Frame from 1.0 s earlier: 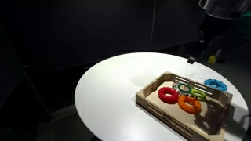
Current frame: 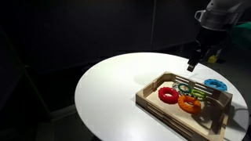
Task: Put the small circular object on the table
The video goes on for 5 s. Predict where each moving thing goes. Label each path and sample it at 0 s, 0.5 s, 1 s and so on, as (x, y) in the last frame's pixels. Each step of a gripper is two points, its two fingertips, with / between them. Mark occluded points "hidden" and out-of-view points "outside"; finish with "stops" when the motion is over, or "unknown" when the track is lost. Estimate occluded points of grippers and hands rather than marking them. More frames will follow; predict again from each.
small dark green ring: (184, 89) (184, 89) (184, 89) (184, 89) (184, 89) (184, 89) (184, 89) (185, 84) (188, 74) (201, 69) (214, 76)
gripper: (199, 61)/(190, 70) (196, 70)/(187, 78) (192, 78)/(182, 85) (188, 81)/(179, 88) (189, 83)/(179, 90) (189, 85)/(180, 92) (186, 86)/(179, 91) (184, 83)/(177, 88) (187, 73)/(180, 77) (204, 66)/(196, 70) (216, 74)/(207, 78)

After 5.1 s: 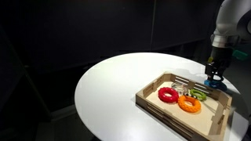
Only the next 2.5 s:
small dark green ring: (217, 78) (220, 83) (221, 87) (222, 90) stops
gripper: (219, 76)/(210, 80) (225, 80)/(214, 84) (226, 78)/(213, 83) (225, 72)/(213, 78) (227, 65)/(217, 71) (233, 57)/(224, 63)

